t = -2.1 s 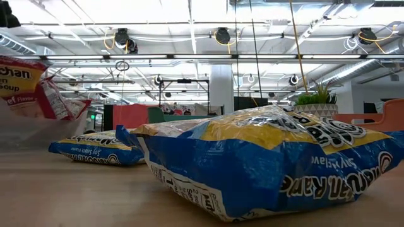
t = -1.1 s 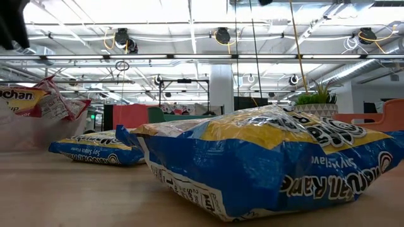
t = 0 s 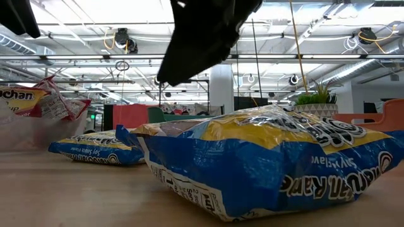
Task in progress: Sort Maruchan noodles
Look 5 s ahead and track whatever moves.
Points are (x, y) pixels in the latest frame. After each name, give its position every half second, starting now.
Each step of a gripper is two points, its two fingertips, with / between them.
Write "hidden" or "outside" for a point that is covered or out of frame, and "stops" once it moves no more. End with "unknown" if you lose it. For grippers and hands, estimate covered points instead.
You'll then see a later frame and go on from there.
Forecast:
blue soy sauce ramen packet: (106, 148) (106, 148) (106, 148) (106, 148) (104, 148) (97, 148) (105, 132) (116, 113) (128, 100) (139, 93) (141, 92)
robot's left gripper: (38, 38)/(21, 35) (42, 36)/(26, 32) (47, 34)/(31, 31) (50, 34)/(34, 32) (56, 31)/(42, 28) (56, 30)/(40, 26) (56, 30)/(40, 26) (57, 29)/(42, 24) (64, 18)/(25, 7) (100, 52)/(88, 50) (112, 80)/(102, 88)
robot's right gripper: (166, 76)/(177, 82) (188, 111)/(196, 110) (199, 148)/(205, 144) (191, 146)/(197, 145) (173, 161)/(182, 158) (162, 160)/(170, 157) (160, 155)/(162, 155) (158, 120)/(158, 120) (170, 63)/(170, 63) stops

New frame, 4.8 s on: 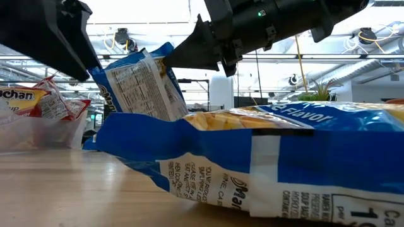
blue soy sauce ramen packet: (140, 91) (141, 92) (141, 77) (141, 55) (152, 29) (158, 24) (159, 25) (132, 96) (113, 144) stops
robot's left gripper: (103, 75)/(89, 82) (125, 85)/(124, 91) (124, 86)/(121, 90) (117, 42)/(113, 40) outside outside outside (121, 12)/(116, 7) (104, 43)/(99, 41) (97, 74)/(93, 74) (97, 74)/(92, 74)
robot's right gripper: (171, 61)/(171, 61) (171, 61)/(171, 61) (170, 59)/(170, 59) (198, 6)/(200, 19) outside/(202, 8) outside/(188, 5) outside/(189, 3) outside/(197, 20) (177, 23)/(193, 53) (140, 110)/(166, 127) (111, 139)/(139, 155)

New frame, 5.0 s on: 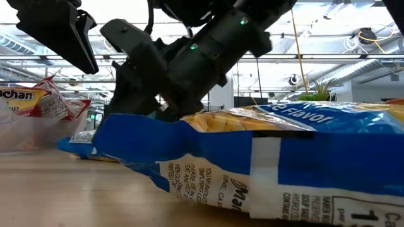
blue soy sauce ramen packet: (112, 144) (112, 142) (117, 131) (165, 144) (165, 144) (151, 146) (142, 137) (139, 146) stops
robot's left gripper: (97, 74)/(92, 74) (89, 76)/(83, 75) (78, 75)/(70, 74) (80, 73)/(73, 72) (81, 73)/(73, 72) (81, 73)/(73, 72) (89, 70)/(83, 69) (97, 70)/(92, 69) (101, 67)/(97, 65) stops
robot's right gripper: (111, 139)/(139, 155) (133, 153)/(136, 154) (158, 105)/(158, 105) (233, 126)/(235, 126) (213, 116)/(224, 119) (195, 148)/(203, 147) (190, 106)/(190, 106) (196, 26)/(196, 26) (183, 64)/(188, 68) (186, 107)/(195, 110) (189, 142)/(198, 147)

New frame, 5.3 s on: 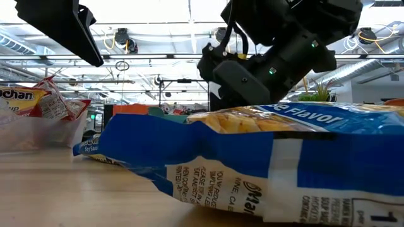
blue soy sauce ramen packet: (139, 146) (131, 126) (150, 88) (152, 84) (153, 81) (155, 77) (159, 72) (161, 92) (161, 150) (161, 150) (131, 151)
robot's left gripper: (102, 66)/(98, 65) (109, 67)/(106, 66) (104, 50)/(89, 43) (122, 52)/(85, 43) (135, 77)/(89, 59) (111, 74)/(65, 55) (110, 73)/(95, 66) (114, 51)/(101, 42) (112, 70)/(101, 63) (117, 101)/(110, 97) (112, 109)/(105, 105)
robot's right gripper: (191, 143)/(195, 145) (177, 95)/(177, 95) (178, 33)/(178, 33) (173, 18)/(173, 18) (175, 10)/(175, 10) (175, 11)/(175, 11) (174, 11)/(174, 11) outside/(198, 19) (201, 8)/(208, 33) (215, 111)/(223, 124) (214, 137)/(222, 142)

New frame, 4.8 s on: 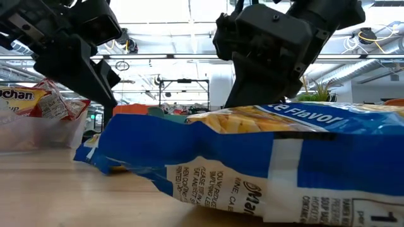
blue soy sauce ramen packet: (273, 164) (276, 158) (278, 166) (289, 149) (298, 157) (297, 160) stops
blue soy sauce ramen packet: (149, 151) (105, 152) (96, 153) (92, 149) (85, 148) (139, 116) (218, 30) (248, 3) (267, 0) (290, 23) (314, 51)
robot's left gripper: (114, 107)/(107, 103) (104, 119)/(97, 116) (95, 127)/(88, 125) (90, 127)/(83, 125) (87, 129)/(80, 127) (92, 129)/(84, 128) (93, 129)/(87, 127) (79, 128)/(71, 126) (85, 127)/(75, 127) (137, 122)/(132, 123) (144, 124)/(141, 125)
robot's right gripper: (216, 123)/(224, 131) (191, 148)/(198, 146) (178, 106)/(188, 109) (176, 154)/(184, 151) (164, 141)/(165, 141) (174, 70)/(174, 70) outside outside outside outside (299, 19)/(299, 19)

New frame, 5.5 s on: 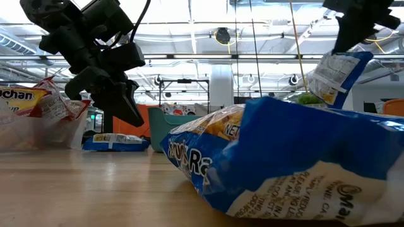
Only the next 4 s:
blue soy sauce ramen packet: (338, 80) (342, 77) (361, 79) (376, 92) (377, 103) hidden hidden hidden hidden
robot's left gripper: (143, 125)/(140, 126) (140, 127)/(137, 128) (132, 133)/(129, 134) (124, 135)/(121, 136) (133, 129)/(130, 130) (143, 122)/(140, 122) (134, 133)/(131, 134) (98, 141)/(94, 148) (114, 128)/(104, 140)
robot's right gripper: (336, 51)/(336, 51) (330, 43)/(330, 43) (346, 50)/(346, 50) (370, 61)/(370, 61) (359, 69)/(363, 70) (332, 56)/(342, 62) (285, 31)/(291, 41) (263, 27)/(269, 38) (256, 33)/(264, 45)

